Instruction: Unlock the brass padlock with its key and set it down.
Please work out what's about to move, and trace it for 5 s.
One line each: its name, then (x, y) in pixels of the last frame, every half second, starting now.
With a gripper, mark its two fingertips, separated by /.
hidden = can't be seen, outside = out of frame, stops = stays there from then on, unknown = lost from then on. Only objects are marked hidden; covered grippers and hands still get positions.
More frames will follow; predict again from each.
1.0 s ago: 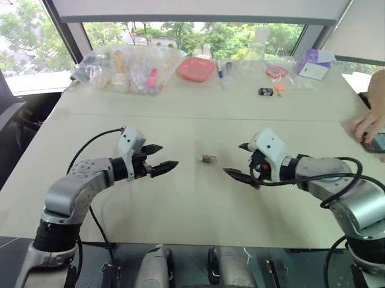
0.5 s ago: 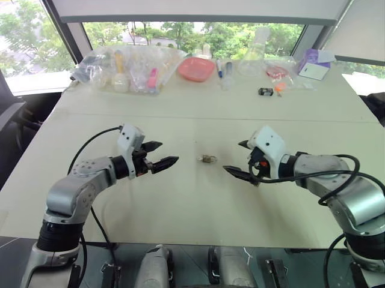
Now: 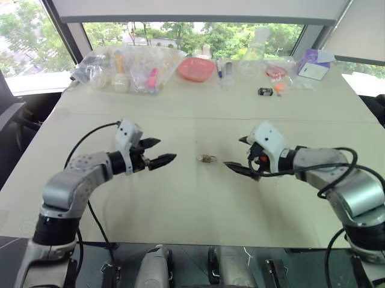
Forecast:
brass padlock: (209, 159) (208, 159) (207, 157) (207, 143) (203, 124) (203, 124) (203, 124) (202, 123) stops
small silver key: (200, 158) (199, 158) (198, 156) (197, 144) (192, 123) (192, 122) (193, 122) (192, 121) (191, 120) stops
left gripper: (161, 140)/(177, 155) (161, 147)/(171, 166) (163, 146)/(174, 164) (169, 133)/(180, 145) (189, 122)/(194, 128) (192, 119)/(194, 121) (194, 121)/(195, 122) (191, 122)/(193, 127) (190, 119)/(194, 125) (194, 118)/(197, 124) (197, 118)/(200, 122)
right gripper: (238, 140)/(223, 163) (213, 147)/(204, 168) (207, 148)/(201, 165) (203, 139)/(200, 147) (200, 119)/(197, 128) (200, 119)/(196, 127) (200, 118)/(197, 127) (199, 117)/(196, 126) (201, 114)/(196, 129) (205, 109)/(197, 133) (209, 105)/(198, 138)

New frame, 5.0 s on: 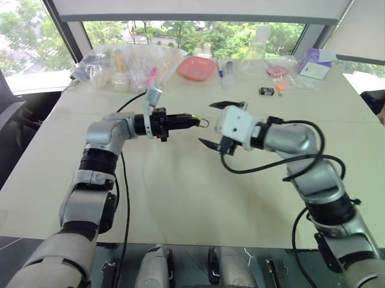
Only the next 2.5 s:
brass padlock: (200, 121) (202, 124) (202, 126) (210, 135) (221, 148) (224, 155)
small silver key: (189, 119) (191, 120) (193, 120) (201, 128) (213, 142) (217, 149)
left gripper: (197, 118)/(200, 122) (199, 120)/(202, 124) (201, 120)/(204, 124) (209, 127)/(212, 131) (221, 141)/(224, 144) (225, 148)/(227, 151)
right gripper: (209, 105)/(198, 138) (224, 96)/(204, 124) (227, 103)/(207, 128) (229, 123)/(211, 148) (237, 142)/(219, 166) (239, 150)/(222, 172)

